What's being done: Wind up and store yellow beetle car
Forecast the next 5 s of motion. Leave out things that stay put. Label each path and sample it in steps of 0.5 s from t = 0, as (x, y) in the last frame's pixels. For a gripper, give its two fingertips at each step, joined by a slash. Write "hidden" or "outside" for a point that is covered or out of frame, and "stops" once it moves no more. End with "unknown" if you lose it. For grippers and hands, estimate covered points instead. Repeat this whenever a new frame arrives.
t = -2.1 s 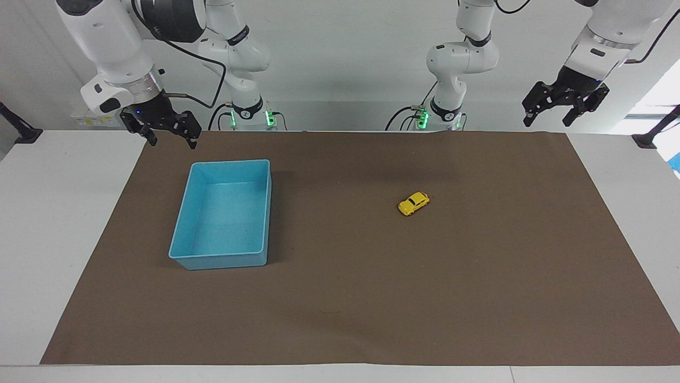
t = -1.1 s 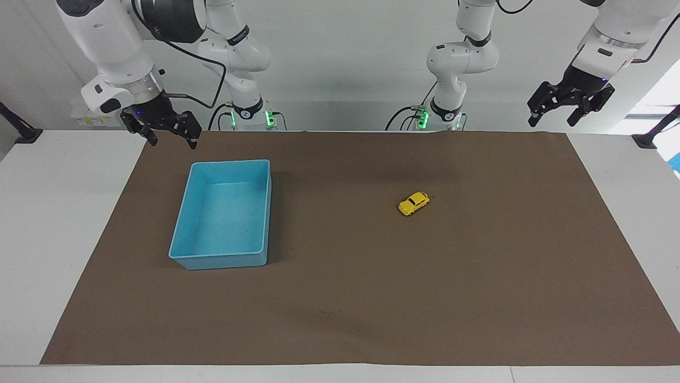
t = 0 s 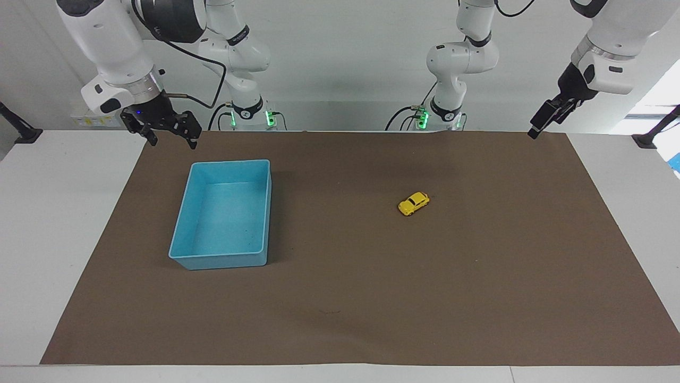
robot's left gripper: (535, 136)/(556, 121) (535, 139)/(550, 120) (534, 144)/(535, 119) (530, 164)/(515, 137) (510, 187)/(486, 163) (475, 206)/(454, 184) (442, 216)/(424, 195) (428, 213)/(411, 194) (416, 209)/(406, 197) (408, 208)/(403, 198) (400, 206)/(396, 196)

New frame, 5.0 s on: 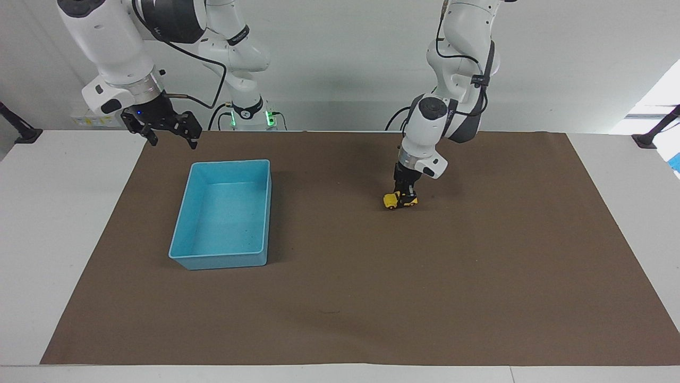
yellow toy beetle car: (401, 200) (400, 201) (411, 202) (437, 203) (442, 204) (444, 205) (427, 208) (288, 232) stops
robot's left gripper: (400, 206)/(396, 196) (400, 208)/(396, 198) (413, 209)/(408, 199) (441, 211)/(436, 200) (445, 211)/(439, 200) (459, 221)/(446, 198) (460, 222)/(448, 198) (465, 222)/(452, 198) (480, 220)/(463, 195) (494, 213)/(483, 186) (511, 200)/(508, 176)
robot's right gripper: (156, 143)/(193, 146) (156, 143)/(193, 146) (156, 143)/(193, 146) (156, 143)/(193, 146) (156, 143)/(193, 146) (156, 143)/(193, 146) (156, 142)/(193, 146) (157, 143)/(193, 146) (175, 149)/(208, 156) (206, 167)/(233, 180) (241, 188)/(260, 208)

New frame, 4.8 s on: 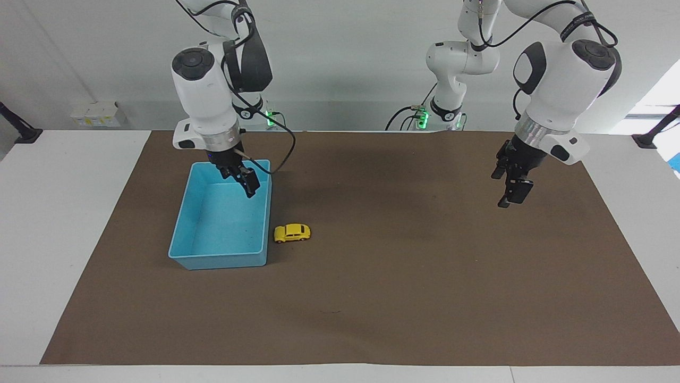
yellow toy beetle car: (292, 233) (292, 233) (292, 233) (292, 233) (292, 232) (293, 230) (291, 210) (278, 199) (241, 202) (228, 199) (230, 203)
robot's left gripper: (504, 205)/(497, 179) (512, 190)/(517, 168) (506, 174)/(531, 163) (502, 161)/(536, 158) (499, 158)/(534, 156) (506, 144)/(542, 142) (504, 137)/(541, 136) (509, 129)/(547, 130) stops
robot's right gripper: (227, 177)/(249, 194) (260, 199)/(274, 221) (285, 213)/(291, 238) (291, 217)/(296, 241) (292, 226)/(295, 238) (293, 219)/(296, 231) (291, 195)/(296, 207) (267, 191)/(277, 200) (237, 193)/(249, 199) (220, 193)/(234, 194) (221, 198)/(235, 197)

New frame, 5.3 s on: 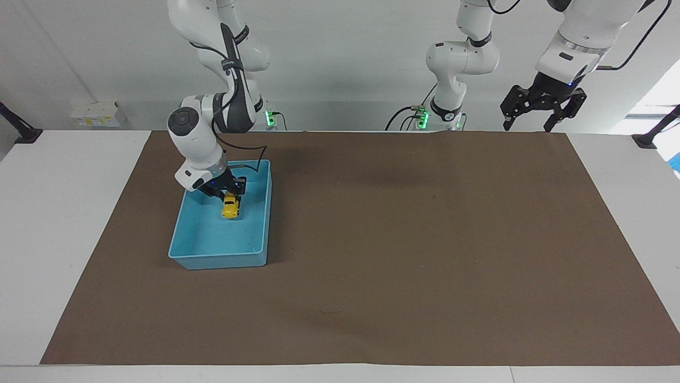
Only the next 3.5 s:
robot's right gripper: (225, 200)/(238, 199) (224, 201)/(243, 200) (207, 192)/(237, 191) (173, 172)/(207, 176) (158, 143)/(195, 148) (151, 128)/(189, 133) stops

